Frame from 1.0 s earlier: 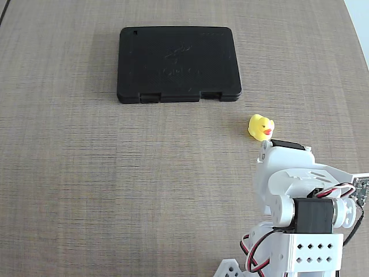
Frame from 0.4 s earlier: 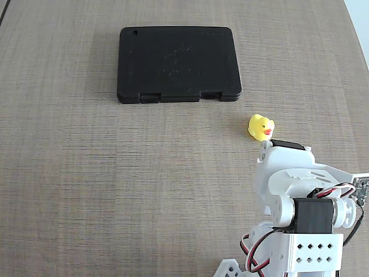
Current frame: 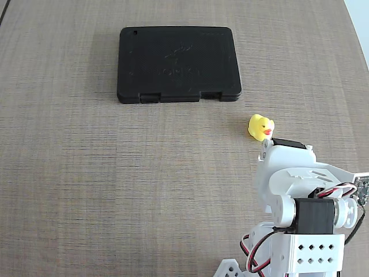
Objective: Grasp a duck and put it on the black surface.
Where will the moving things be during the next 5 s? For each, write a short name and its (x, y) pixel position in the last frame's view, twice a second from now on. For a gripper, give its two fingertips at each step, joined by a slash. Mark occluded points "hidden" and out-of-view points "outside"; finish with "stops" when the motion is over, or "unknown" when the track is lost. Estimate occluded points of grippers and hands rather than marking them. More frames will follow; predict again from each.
yellow rubber duck: (261, 128) (261, 128) (261, 128) (261, 128) (262, 138) (263, 135) (246, 94) (178, 58) (180, 56) (180, 56) (179, 54)
gripper: (264, 155)/(265, 155) (269, 139)/(274, 113) (251, 148)/(253, 117) (257, 147)/(261, 119) (259, 150)/(262, 133) (260, 148)/(261, 143) (250, 95)/(250, 89) (181, 65)/(180, 61) (184, 61)/(183, 57) (185, 62)/(185, 58) (185, 63)/(182, 41)

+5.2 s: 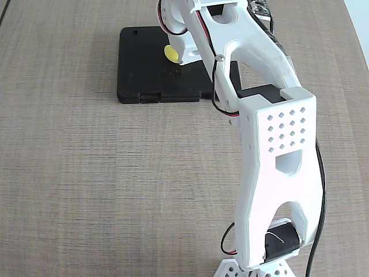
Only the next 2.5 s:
gripper: (188, 61)/(184, 31) (264, 33)/outside (295, 133)/(306, 101) (288, 142)/(289, 140) (267, 160)/(267, 160) (262, 170)/(262, 170)

